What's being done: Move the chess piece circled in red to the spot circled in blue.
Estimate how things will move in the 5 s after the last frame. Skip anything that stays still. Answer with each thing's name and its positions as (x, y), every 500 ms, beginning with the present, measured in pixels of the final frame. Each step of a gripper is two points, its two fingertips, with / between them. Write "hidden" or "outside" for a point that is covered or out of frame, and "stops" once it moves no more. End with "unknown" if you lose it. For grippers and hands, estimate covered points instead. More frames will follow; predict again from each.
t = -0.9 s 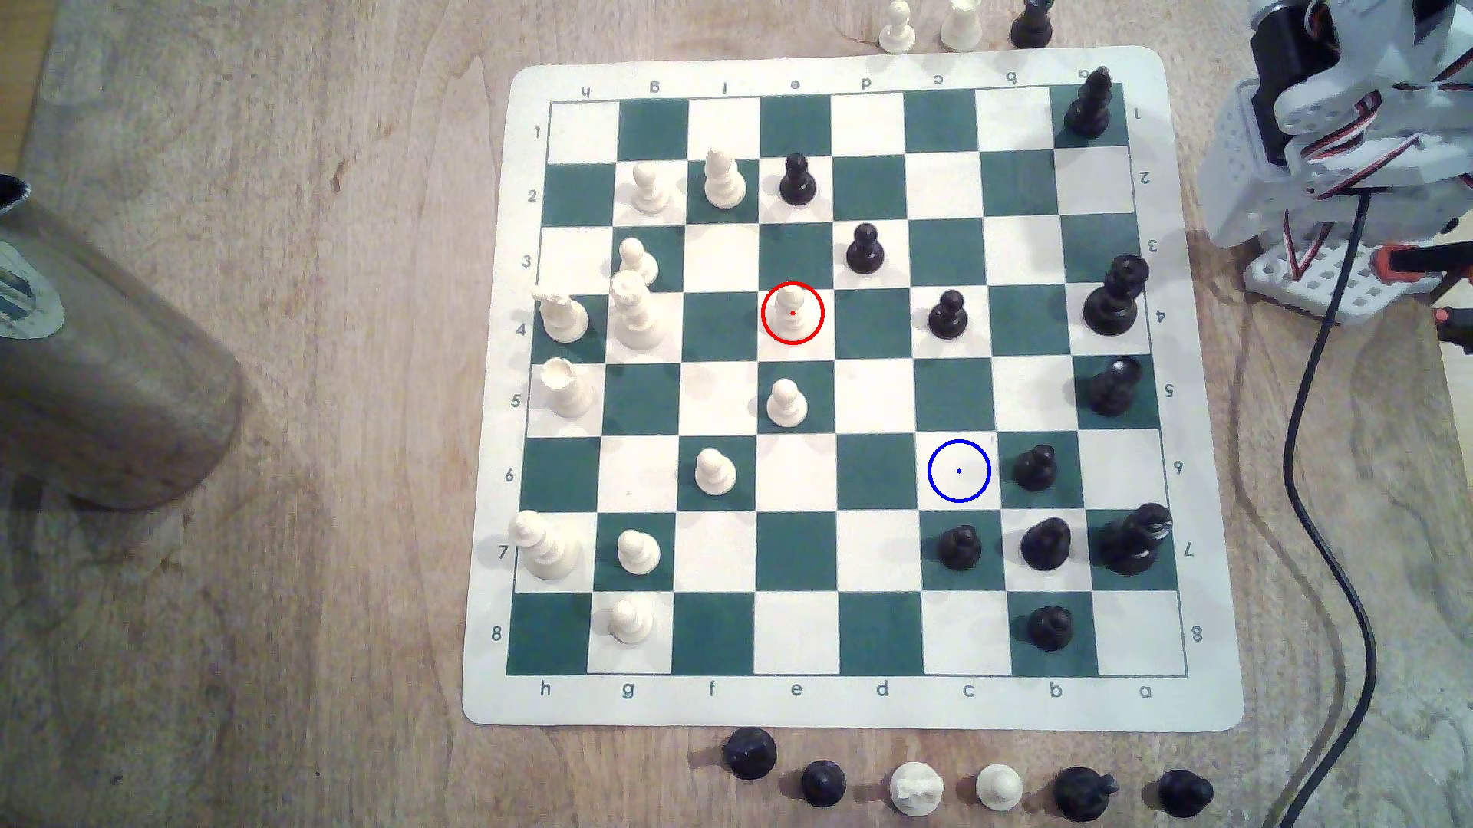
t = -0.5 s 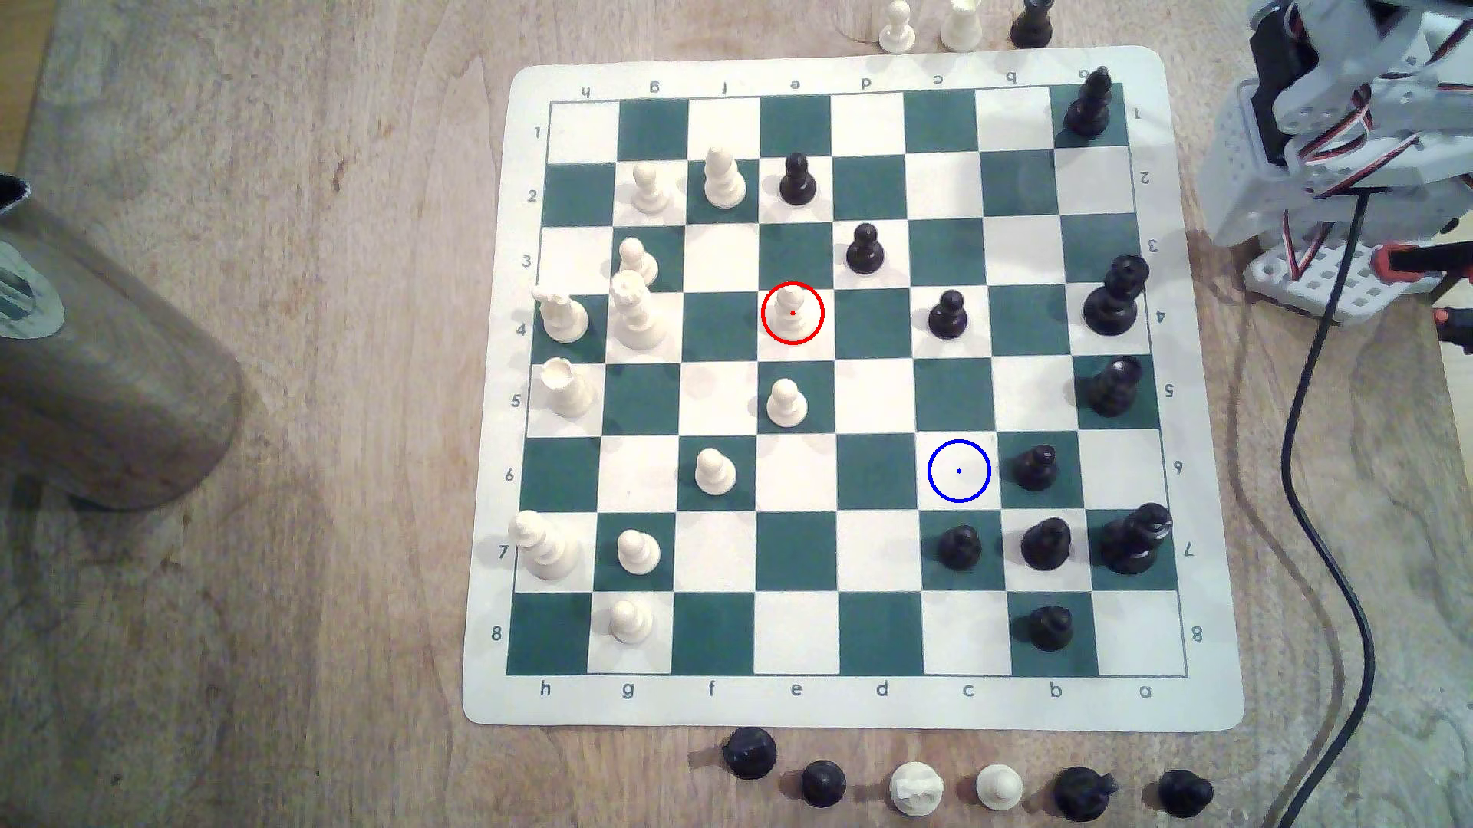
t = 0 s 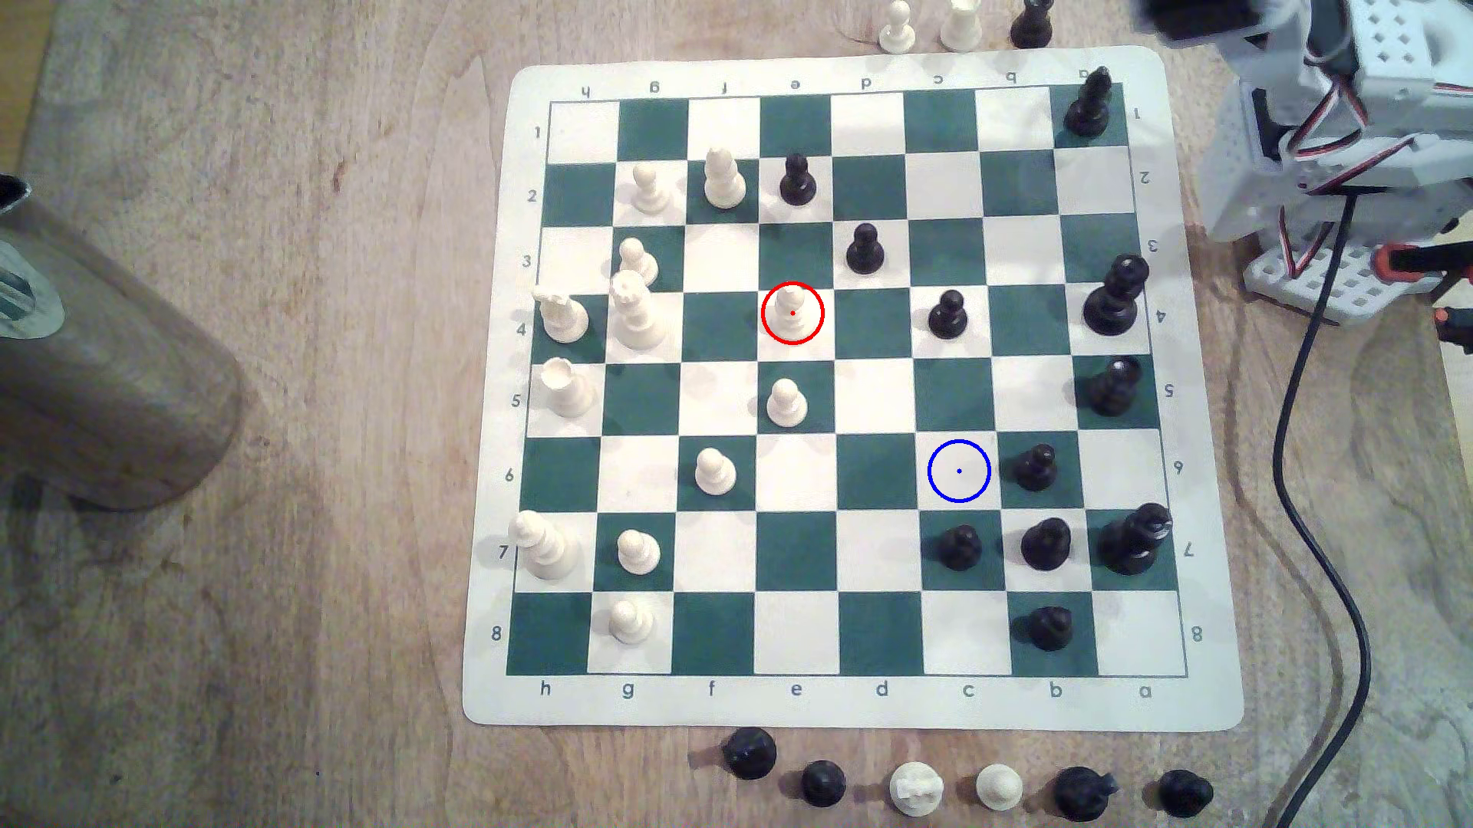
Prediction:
gripper: outside (859, 29)/(862, 50) (821, 199)/(830, 229) (763, 233)/(764, 262) (757, 271)/(757, 307) (764, 285)/(763, 321) (763, 289)/(762, 322) (771, 288)/(770, 319) stops

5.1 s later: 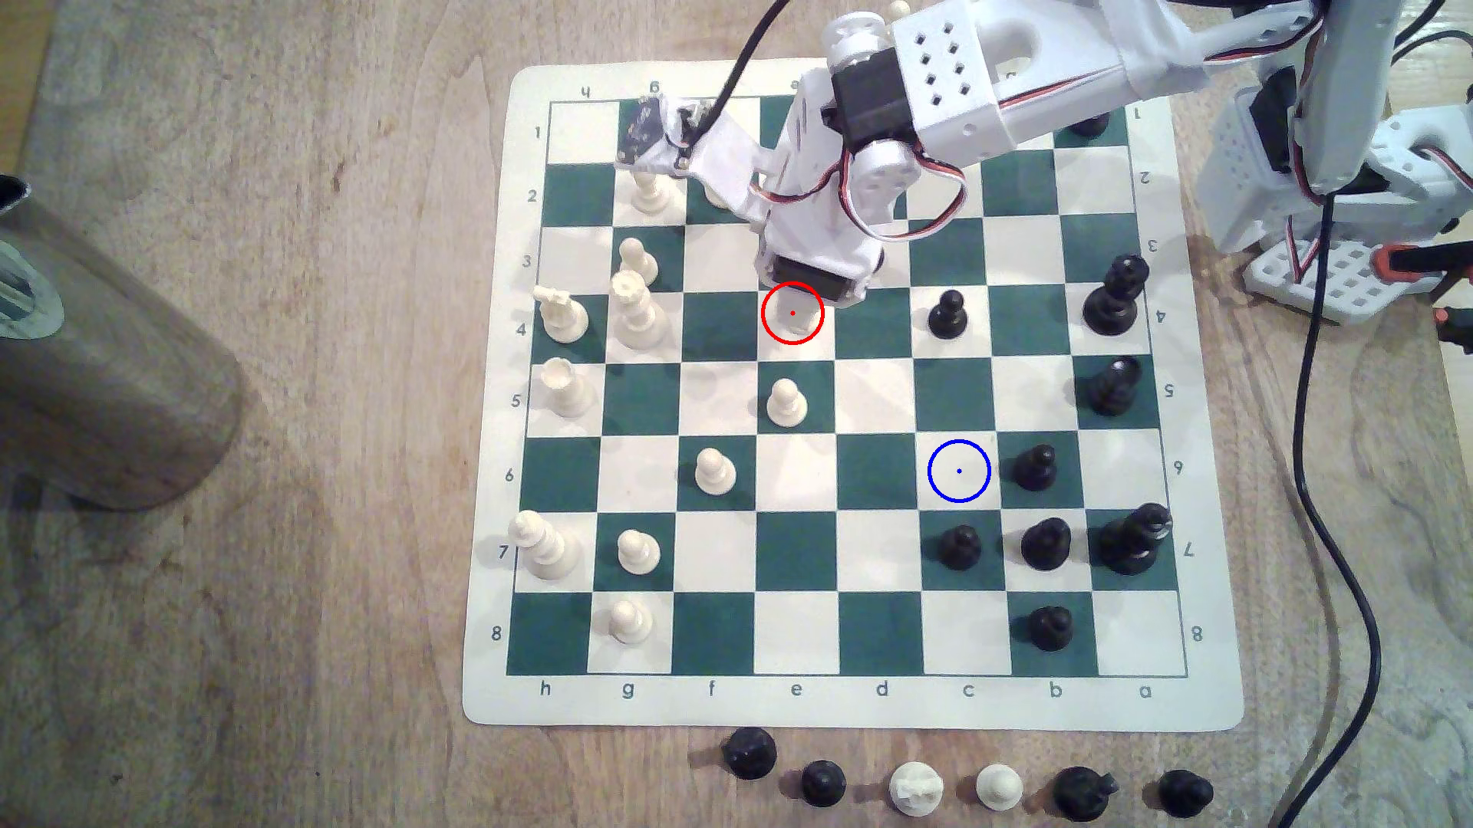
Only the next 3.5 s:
white pawn: (792, 310) (778, 327) (889, 373) (927, 409) (946, 442) (962, 469) stops
gripper: (778, 296)/(777, 313) (759, 309)/(760, 326) (885, 350)/(891, 368) (935, 450)/(945, 467) (952, 466)/(962, 483) (931, 466)/(941, 483) stops

